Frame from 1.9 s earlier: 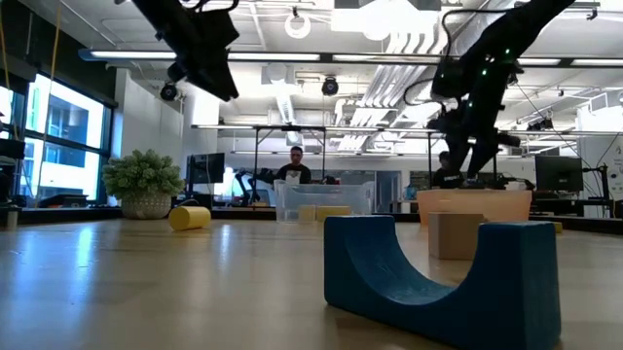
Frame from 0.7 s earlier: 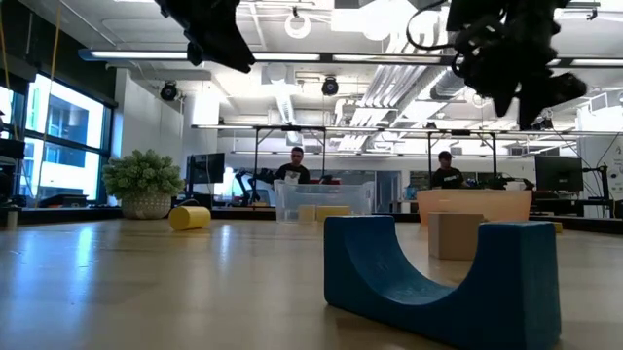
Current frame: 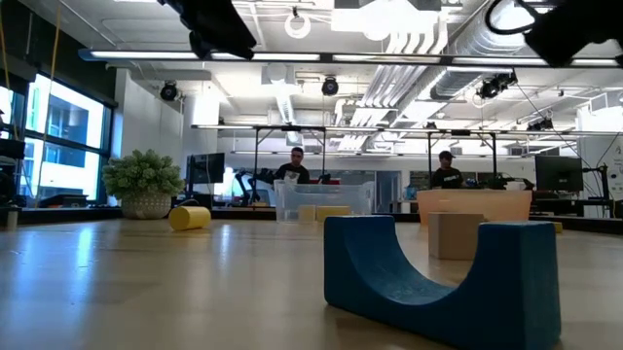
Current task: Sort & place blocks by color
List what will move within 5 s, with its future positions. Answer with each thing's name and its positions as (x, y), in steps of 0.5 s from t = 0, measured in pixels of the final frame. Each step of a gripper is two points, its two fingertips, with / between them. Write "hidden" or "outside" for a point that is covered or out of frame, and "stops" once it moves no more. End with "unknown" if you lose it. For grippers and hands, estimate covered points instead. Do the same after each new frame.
robot's left gripper: (254, 59)/(256, 51) (255, 53)/(256, 44) (254, 46)/(254, 36) (253, 43)/(253, 32) (253, 43)/(253, 32) (253, 43)/(253, 32) (252, 40)/(252, 27) (242, 23)/(241, 1) outside outside outside
robot's right gripper: outside outside outside outside outside outside outside (541, 20)/(546, 48) outside outside outside

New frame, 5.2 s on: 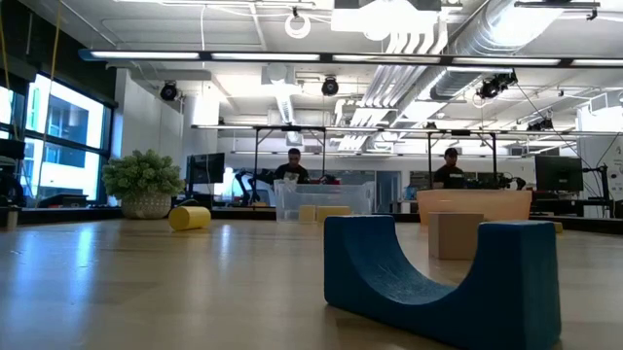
robot's left gripper: outside outside outside outside outside outside outside outside (112, 26)/(100, 4) outside outside
robot's right gripper: outside outside outside outside outside outside outside outside outside/(312, 10) outside/(323, 23) outside/(323, 24)

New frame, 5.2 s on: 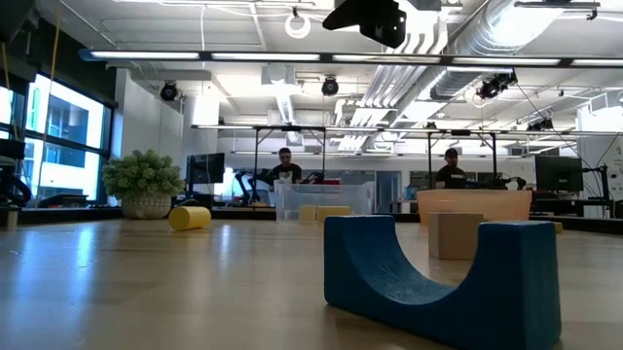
yellow cylinder block: (190, 218) (190, 218) (190, 218) (190, 218) (190, 218) (190, 218) (190, 218) (190, 218) (190, 218) (191, 218) (216, 205)
robot's left gripper: outside outside (9, 92)/outside (163, 48)/(156, 22) (199, 76)/(206, 63) (200, 113)/(221, 103) (197, 164)/(222, 159) (189, 192)/(216, 192) (179, 217)/(206, 220) (184, 220)/(198, 221) (198, 215)/(206, 215)
robot's right gripper: outside/(326, 27) outside/(330, 31) (325, 9)/(333, 49) (315, 35)/(328, 67) (319, 75)/(335, 95) (345, 111)/(357, 122) (353, 119)/(363, 130) (367, 127)/(374, 135) stops

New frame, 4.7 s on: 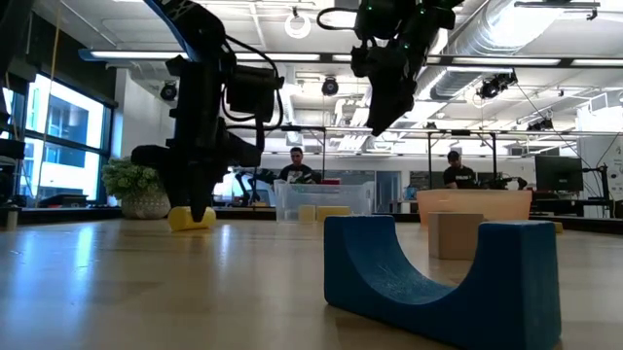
yellow cylinder block: (192, 218) (232, 196) (271, 130) (285, 80) (291, 51) (294, 43) (296, 40) (297, 39) (301, 47) (316, 89) (321, 143)
robot's left gripper: (186, 219)/(196, 220) (225, 200)/(233, 198) (265, 136)/(269, 133) (278, 85)/(282, 81) (288, 54)/(291, 48) (291, 48)/(294, 41) (296, 32)/(298, 25) (298, 38)/(300, 30) (297, 41)/(301, 30) (279, 64)/(287, 51) (271, 83)/(280, 72)
robot's right gripper: (369, 129)/(375, 136) (360, 125)/(366, 133) (324, 93)/(333, 110) (298, 47)/(304, 66) (297, 43)/(304, 60) (294, 29)/(300, 49) (293, 18)/(298, 39) (291, 25)/(294, 36) (292, 30)/(295, 40) (310, 80)/(316, 86) (304, 146)/(310, 151)

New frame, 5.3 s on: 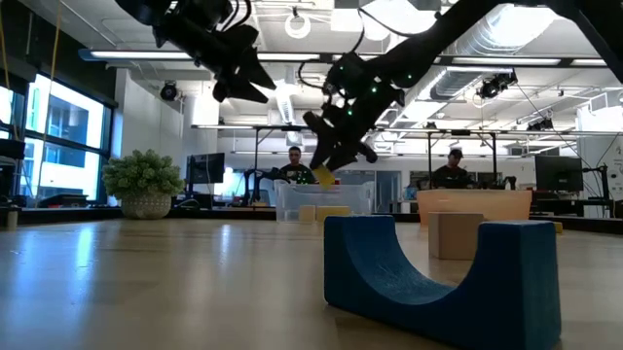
yellow cylinder block: (323, 175) (334, 190) (334, 210) stops
plain wooden cube: (456, 236) (456, 236) (456, 236) (456, 236) (456, 236) (456, 236) (456, 236) (456, 236) (456, 236) (456, 235) (435, 210)
robot's left gripper: (265, 96)/(273, 86) (265, 97)/(273, 87) (272, 93)/(279, 82) (267, 97)/(273, 86) (258, 108)/(266, 92) (221, 120)/(227, 106) (194, 103)/(198, 81) (161, 86)/(159, 54) stops
robot's right gripper: (311, 167)/(318, 171) (323, 188)/(332, 191) (320, 181)/(335, 186) (309, 130)/(325, 141) (328, 120)/(344, 136) (392, 110)/(398, 130) (448, 87)/(432, 113) (464, 158)/(440, 167) (479, 215)/(453, 215) (469, 239)/(448, 236) (458, 221)/(448, 222)

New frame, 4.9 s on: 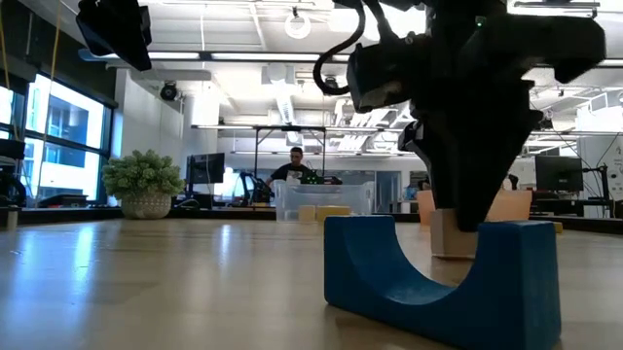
plain wooden cube: (458, 233) (346, 117) (315, 89) (290, 67) (287, 69) (283, 68) (281, 69) (281, 70) (280, 73) (244, 89) (161, 74)
robot's left gripper: (162, 86)/(158, 55) (184, 82)/(177, 56) (238, 88)/(235, 78) (271, 86)/(270, 75) (276, 87)/(276, 75) (282, 81)/(282, 68) (282, 83)/(281, 76) (281, 82)/(281, 78) (281, 84)/(280, 81) (249, 101)/(246, 98) (170, 90)/(166, 84)
robot's right gripper: (466, 233)/(454, 233) (354, 117)/(351, 127) (303, 72)/(304, 81) (292, 62)/(294, 70) (287, 64)/(290, 71) (284, 65)/(286, 71) (281, 63)/(284, 70) (280, 63)/(283, 70) (276, 61)/(283, 73) (285, 58)/(292, 70) (295, 56)/(300, 71)

